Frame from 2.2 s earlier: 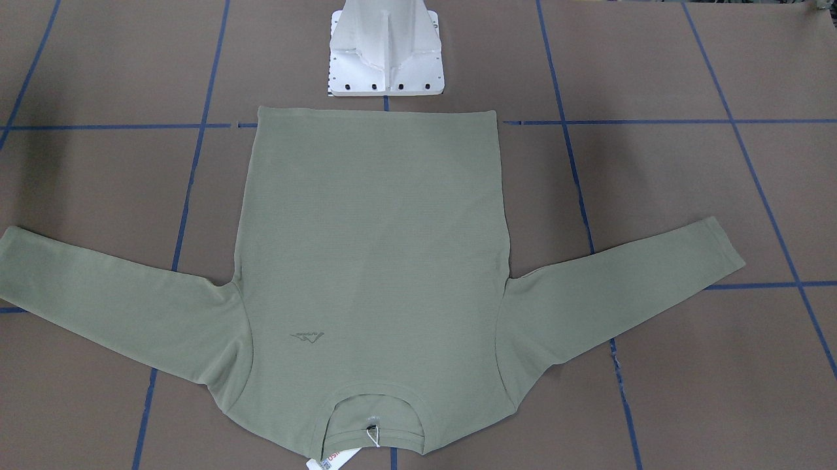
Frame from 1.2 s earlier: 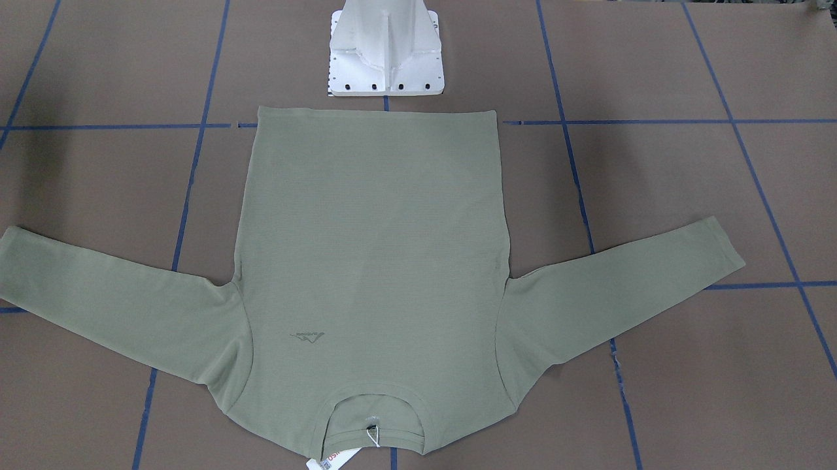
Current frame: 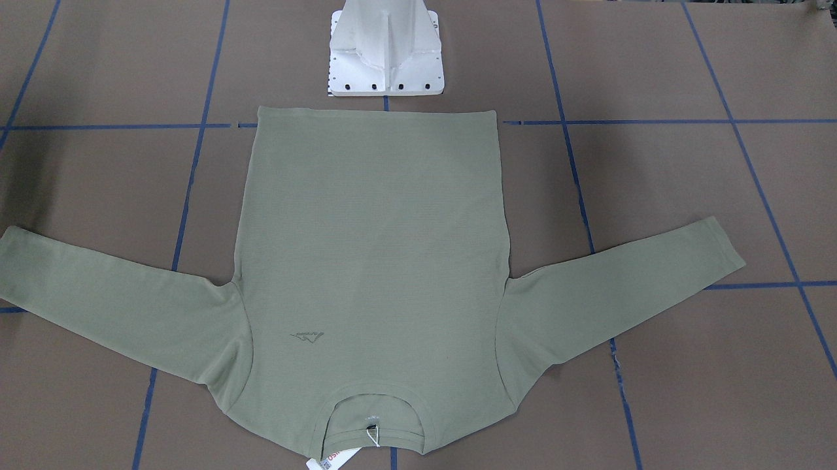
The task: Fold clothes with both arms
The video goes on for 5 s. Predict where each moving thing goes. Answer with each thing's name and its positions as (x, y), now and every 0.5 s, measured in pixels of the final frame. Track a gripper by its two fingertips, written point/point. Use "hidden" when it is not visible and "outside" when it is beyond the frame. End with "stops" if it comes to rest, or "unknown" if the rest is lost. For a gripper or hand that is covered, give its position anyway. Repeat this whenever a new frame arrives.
green long-sleeved shirt: (371, 285) (371, 285) (371, 285) (371, 285) (371, 285) (371, 285) (376, 285) (380, 285) (386, 285) (392, 285) (397, 284)
robot's left gripper: outside outside outside outside outside outside outside outside outside outside outside/(794, 200)
robot's right gripper: outside outside outside (0, 278)/outside outside outside outside (73, 251)/(71, 251) (243, 245)/(241, 246) (361, 266)/(360, 266) (417, 277)/(416, 277)

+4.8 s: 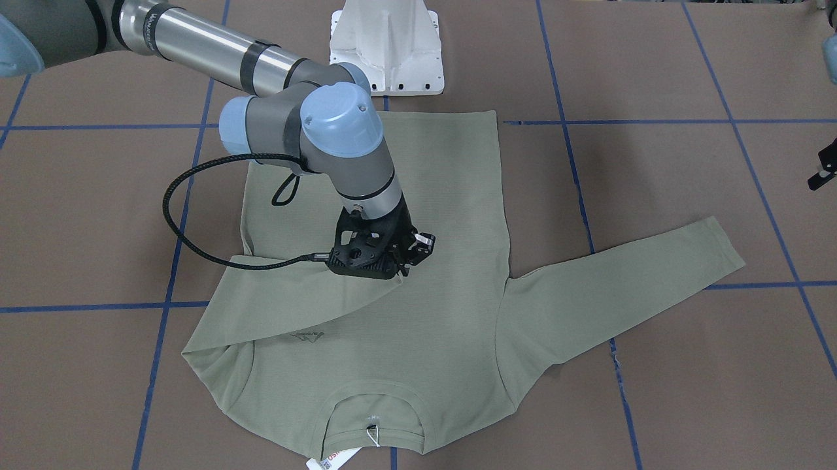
robot's left gripper: outside/(812, 188) (812, 232)/(768, 222) (807, 236)/(765, 229) (807, 237)/(765, 231) (795, 246)/(755, 243) (775, 257)/(741, 254) (760, 261)/(730, 259) (748, 263)/(721, 261) stops
robot's right gripper: (404, 272)/(403, 272) (439, 280)/(437, 280) (470, 279)/(469, 279) (490, 273)/(488, 273) (518, 263)/(484, 263) (444, 263)/(395, 261) (316, 262)/(269, 261) (292, 259)/(246, 259) stops

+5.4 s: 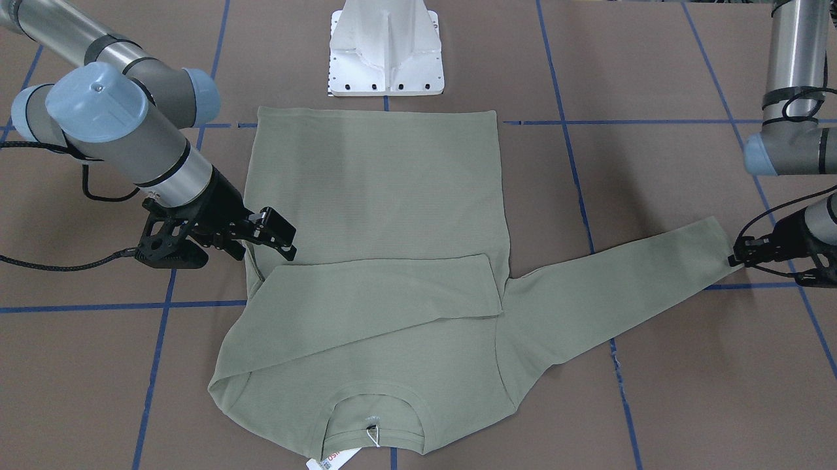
green long-sleeved shirt: (402, 283) (402, 283) (402, 283) (402, 283) (402, 283) (400, 284) (393, 285) (385, 284) (377, 284) stops
robot's left gripper: (746, 264)/(728, 263) (744, 263)/(730, 262) (748, 263)/(729, 261) (746, 262)/(731, 262) (739, 263)/(735, 263) (720, 261)/(719, 261) (622, 253)/(620, 252) (429, 241)/(427, 240) (265, 247)/(263, 247) (235, 268)/(233, 268) (257, 265)/(221, 263)
robot's right gripper: (293, 257)/(246, 257) (293, 256)/(246, 256) (292, 253)/(245, 254) (291, 251)/(244, 252) (290, 250)/(244, 251) (278, 247)/(232, 248) (164, 248)/(119, 251) (77, 247)/(30, 253) (47, 245)/outside (40, 241)/outside (71, 237)/(23, 241)

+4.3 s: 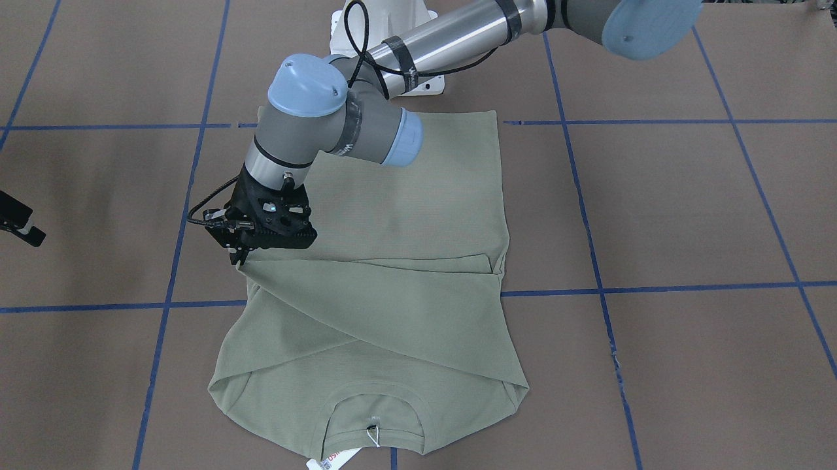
robot's left gripper: (237, 261)/(235, 261) (242, 272)/(226, 271) (313, 240)/(269, 235) (430, 209)/(392, 199) (459, 208)/(422, 198) (466, 209)/(429, 200) (468, 210)/(431, 201) (472, 211)/(435, 203) (474, 211)/(437, 203) (482, 201)/(447, 197) (500, 142)/(471, 144)
robot's right gripper: (41, 243)/outside (46, 241)/outside (144, 222)/(99, 223) (253, 160)/(216, 156) (281, 123)/(251, 116) (281, 122)/(254, 113) (277, 125)/(253, 117) (280, 120)/(256, 112) (275, 119)/(261, 114) (271, 109)/(270, 109) (272, 104)/(271, 104)

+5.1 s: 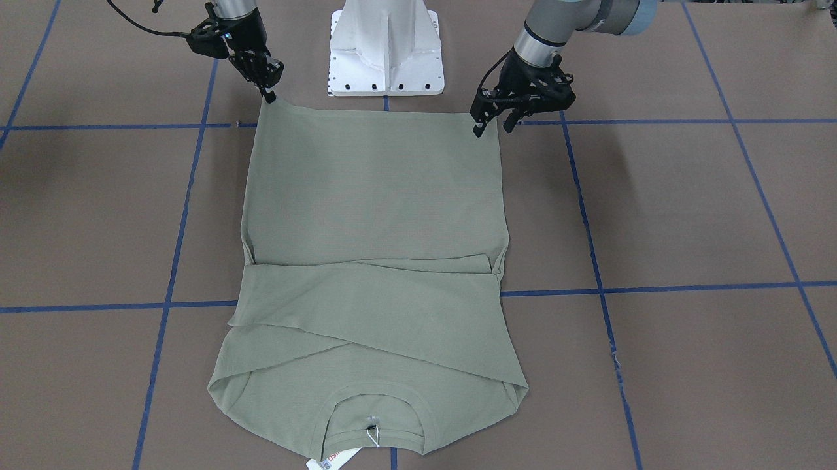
green long-sleeved shirt: (373, 283) (373, 283) (373, 283) (372, 287) (372, 291) (371, 301) (371, 326) (374, 337) (377, 341) stops
robot's left gripper: (504, 133)/(476, 137) (498, 114)/(473, 120) (500, 118)/(477, 124) (495, 122)/(482, 125) (480, 117)/(479, 117) (485, 180)/(484, 181) (519, 275)/(518, 275) (551, 354)/(550, 355) (562, 375)/(562, 376) (563, 385)/(562, 386) (556, 382)/(555, 383)
robot's right gripper: (272, 104)/(271, 104) (272, 104)/(271, 104) (270, 104)/(269, 104) (270, 105)/(269, 104) (267, 111)/(266, 111) (259, 164)/(258, 164) (233, 275)/(231, 275) (229, 368)/(228, 367) (228, 388)/(226, 388) (222, 390)/(220, 389) (213, 394)/(211, 393)

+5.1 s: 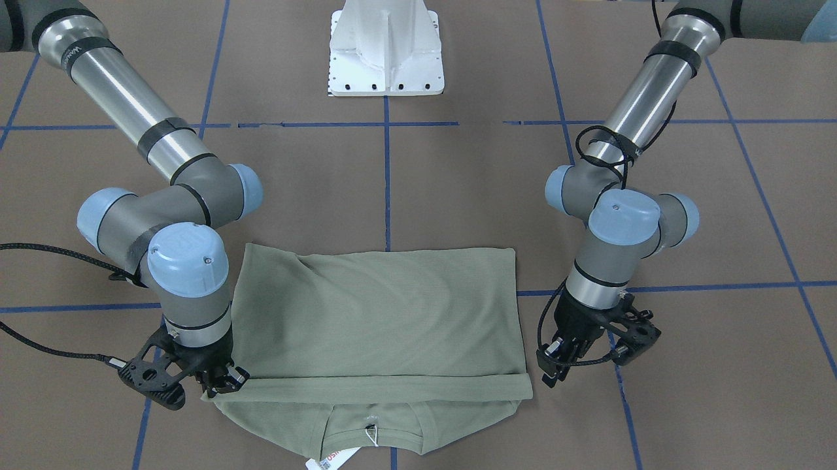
green long-sleeved shirt: (374, 345) (374, 345) (374, 345) (374, 345) (374, 344) (373, 344) (373, 343) (355, 323) (329, 271) (300, 213) (281, 174)
robot's left gripper: (554, 381)/(551, 383) (563, 373)/(539, 387) (561, 372)/(537, 386) (557, 370)/(533, 383) (558, 369)/(534, 382) (559, 367)/(535, 380) (559, 367)/(535, 380) (554, 364)/(530, 376) (518, 312)/(494, 318) (466, 257)/(443, 260) (443, 209)/(421, 213)
robot's right gripper: (214, 393)/(212, 392) (211, 390)/(209, 389) (222, 399)/(186, 385) (244, 320)/(202, 304) (262, 264)/(225, 250) (258, 263)/(235, 254) (246, 251)/(246, 251) (228, 209)/(227, 209) (226, 110)/(225, 109) (258, 41)/(257, 40) (274, 47)/(250, 40)

